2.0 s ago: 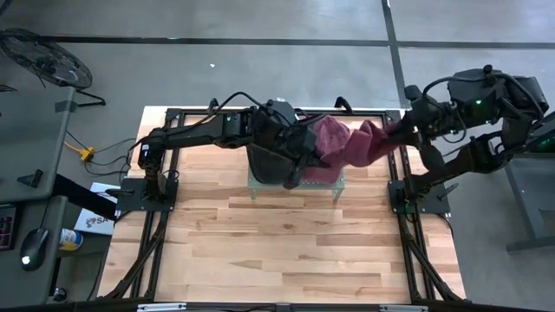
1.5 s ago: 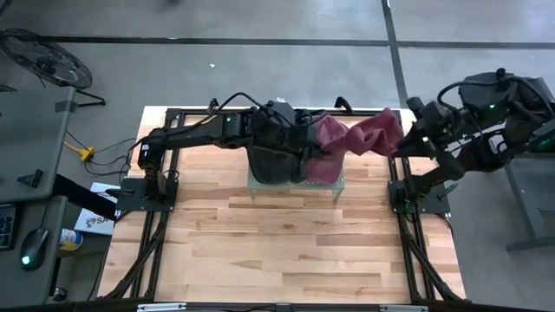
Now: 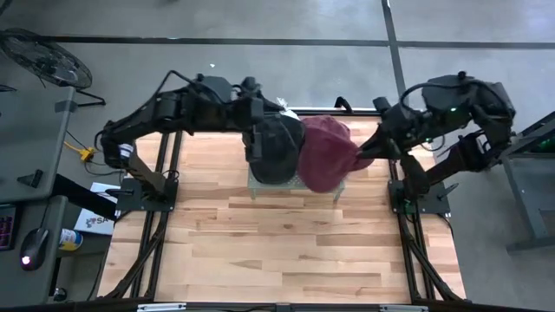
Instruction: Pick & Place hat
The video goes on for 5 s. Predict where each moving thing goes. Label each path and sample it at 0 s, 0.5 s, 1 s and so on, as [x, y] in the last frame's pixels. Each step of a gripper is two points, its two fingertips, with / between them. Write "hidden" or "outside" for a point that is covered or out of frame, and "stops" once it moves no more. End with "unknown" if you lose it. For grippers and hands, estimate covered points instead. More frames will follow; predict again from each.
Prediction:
maroon baseball cap: [330, 159] [327, 162] [323, 164] [323, 154] [323, 148] [323, 149] [323, 147] [323, 146] [323, 146] [323, 146] [330, 144]
robot's left gripper: [286, 111]/[288, 132] [264, 92]/[268, 114] [259, 80]/[262, 101] stops
robot's right gripper: [357, 158]/[356, 157] [337, 158]/[337, 157] [329, 148]/[328, 146] [328, 144]/[328, 143] [329, 139]/[329, 138] [328, 140]/[328, 139] [327, 132]/[328, 131] [329, 122]/[330, 120] [328, 124]/[330, 118] [327, 128]/[331, 113] [331, 119]/[337, 104]

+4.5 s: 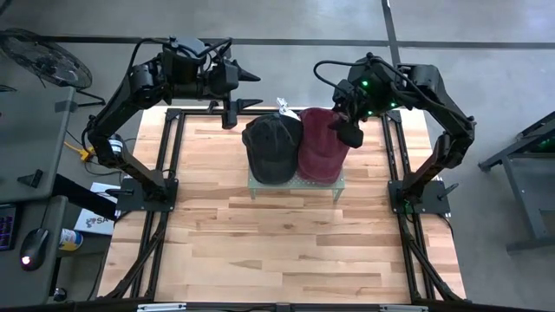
robot's left gripper: [260, 80]/[262, 100] [260, 80]/[262, 99] [259, 81]/[262, 100] [254, 87]/[256, 106] [253, 87]/[256, 106] [253, 87]/[256, 106] [253, 87]/[256, 106] [250, 119]/[248, 135] [242, 137]/[240, 153] [230, 150]/[230, 163] [230, 153]/[230, 164]
robot's right gripper: [327, 128]/[331, 113] [331, 119]/[337, 104] [341, 112]/[347, 100] [347, 103]/[347, 102] [332, 120]/[332, 120] [315, 128]/[315, 128] [322, 121]/[322, 121] [334, 142]/[334, 142] [343, 161]/[343, 161] [351, 173]/[351, 173] [356, 179]/[356, 179]

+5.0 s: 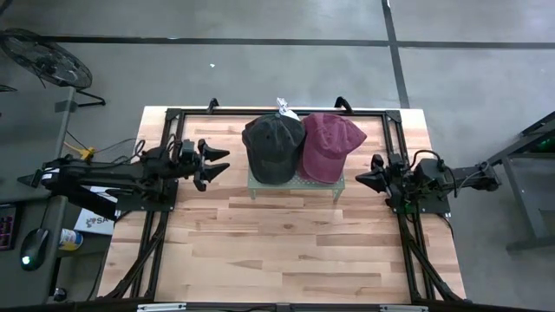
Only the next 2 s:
robot's left gripper: [230, 153]/[230, 164] [227, 155]/[227, 165] [222, 154]/[220, 165] [218, 155]/[217, 165] [222, 165]/[222, 174]
robot's right gripper: [356, 179]/[356, 179] [355, 182]/[355, 182] [352, 183]/[352, 183] [348, 187]/[348, 187] [347, 190]/[347, 190]

